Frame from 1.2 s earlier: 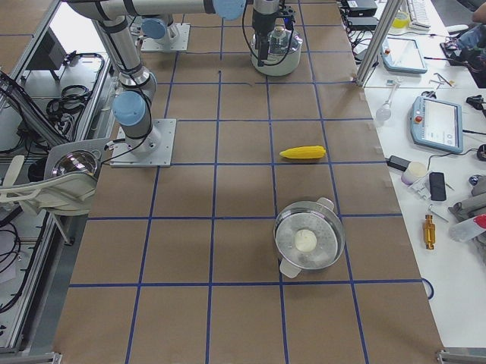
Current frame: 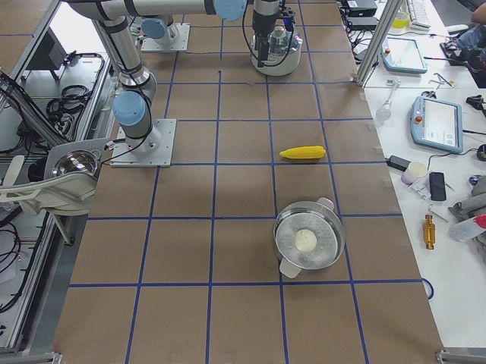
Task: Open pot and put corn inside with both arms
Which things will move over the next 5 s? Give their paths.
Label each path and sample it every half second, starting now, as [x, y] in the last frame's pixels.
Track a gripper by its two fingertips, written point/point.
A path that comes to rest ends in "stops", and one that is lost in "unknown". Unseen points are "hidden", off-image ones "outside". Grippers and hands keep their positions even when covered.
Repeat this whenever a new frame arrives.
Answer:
yellow corn cob: [303, 152] [303, 152] [303, 152] [303, 152] [303, 152] [303, 152] [303, 152] [303, 152] [303, 152] [303, 151] [306, 140]
glass pot lid: [276, 39] [276, 39] [276, 39] [276, 39] [276, 39] [276, 39] [276, 39] [276, 39] [277, 37] [278, 30] [277, 20]
right gripper: [261, 66]/[262, 60] [261, 66]/[262, 60] [261, 67]/[261, 61] [261, 67]/[262, 61] [267, 76]/[268, 70] [280, 97]/[281, 91] [293, 118]/[295, 112] [304, 138]/[305, 131] [311, 155]/[312, 147] [311, 158]/[311, 149] [312, 146]/[312, 137]

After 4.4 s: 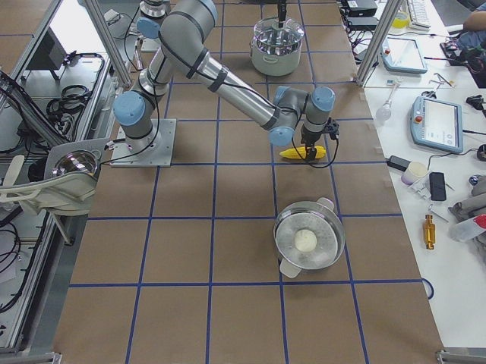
yellow corn cob: [303, 152] [306, 141] [308, 129] [303, 109] [291, 79] [278, 50] [272, 36] [274, 43] [276, 50] stops
glass pot lid: [278, 31] [277, 21] [275, 10] [274, 8] [272, 13] [270, 19] stops
right gripper: [311, 159]/[311, 150] [312, 147]/[312, 138] [313, 135]/[314, 126] [307, 114]/[308, 106] [294, 85]/[294, 77] [281, 55]/[281, 48] [275, 39]/[275, 32] [278, 38]/[278, 32] [282, 38]/[282, 32] [275, 49]/[275, 43] [268, 60]/[269, 54]
left gripper: [281, 27]/[281, 23] outside outside outside outside outside [270, 18]/[270, 14] stops

